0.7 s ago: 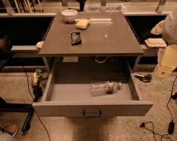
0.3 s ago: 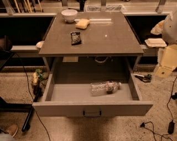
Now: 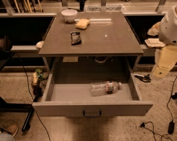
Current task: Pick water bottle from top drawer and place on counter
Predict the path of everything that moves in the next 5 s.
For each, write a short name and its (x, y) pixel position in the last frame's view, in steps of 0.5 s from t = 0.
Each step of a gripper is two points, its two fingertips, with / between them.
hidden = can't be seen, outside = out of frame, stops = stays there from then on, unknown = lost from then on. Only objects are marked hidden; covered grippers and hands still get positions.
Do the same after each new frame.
clear plastic water bottle: (105, 88) (105, 88) (105, 88) (105, 88) (105, 88) (105, 88) (105, 88) (105, 88) (105, 87) (107, 85) (115, 77)
robot gripper with yellow fingers: (154, 78)/(148, 33) (138, 82)/(131, 44) (125, 86)/(119, 52) (117, 89)/(112, 57) (115, 90)/(110, 60) (113, 92)/(110, 64) (112, 94)/(109, 68) (110, 95)/(108, 72) (108, 94)/(107, 78) (109, 91)/(108, 81) (116, 84)/(116, 72)

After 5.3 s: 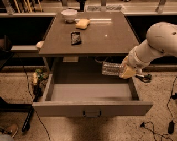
clear plastic water bottle: (120, 70) (120, 59) (119, 47) (114, 36) (112, 34) (112, 33) (114, 31) (114, 28) stops
robot gripper with yellow fingers: (122, 77)/(122, 65) (121, 66)/(121, 54) (119, 55)/(120, 42) (115, 44)/(116, 31) (112, 42)/(115, 30) (112, 41)/(115, 30) (113, 38)/(116, 27) (115, 35)/(117, 25) (115, 34)/(117, 25) (114, 35)/(117, 23) (114, 38)/(119, 19)

